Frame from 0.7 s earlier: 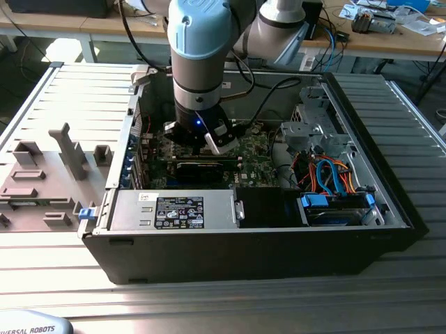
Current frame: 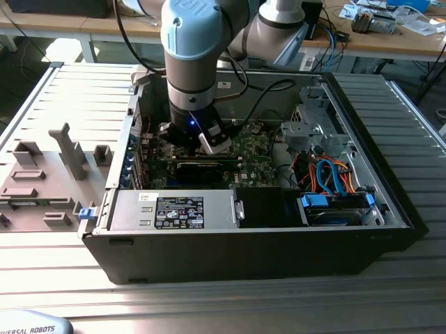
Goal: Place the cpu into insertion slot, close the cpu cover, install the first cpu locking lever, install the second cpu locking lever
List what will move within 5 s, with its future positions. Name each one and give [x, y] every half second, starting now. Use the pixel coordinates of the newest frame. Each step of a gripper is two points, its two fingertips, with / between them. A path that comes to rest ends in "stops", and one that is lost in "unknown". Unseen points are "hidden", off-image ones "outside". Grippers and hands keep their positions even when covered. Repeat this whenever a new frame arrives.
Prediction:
metal cpu locking lever: [193, 148] [193, 148] [193, 148] [193, 148] [193, 148] [193, 148] [194, 148] [196, 147] [198, 147] [201, 147] [203, 147]
gripper: [193, 153]/[193, 153] [193, 156]/[193, 156] [192, 155]/[192, 155] [192, 154]/[192, 155] [192, 154]/[192, 154] [192, 153]/[192, 153] [192, 153]/[192, 153] [193, 152]/[193, 152] [201, 152]/[200, 152] [204, 152]/[204, 152] [205, 153]/[205, 153]

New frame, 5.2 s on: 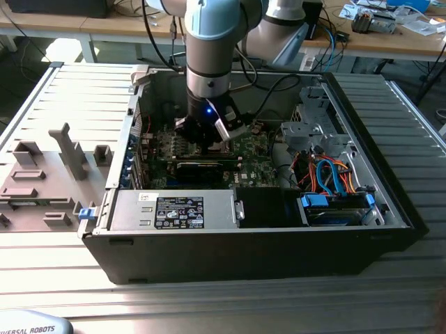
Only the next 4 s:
metal cpu locking lever: [203, 148] [205, 148] [207, 150] [209, 151] stops
gripper: [205, 153]/[205, 153] [206, 152]/[205, 152] [208, 150]/[208, 150] [211, 149]/[210, 149] [215, 149]/[214, 149] [217, 149]/[217, 149] [218, 146]/[218, 146] [219, 142]/[218, 142] [219, 140]/[219, 140]

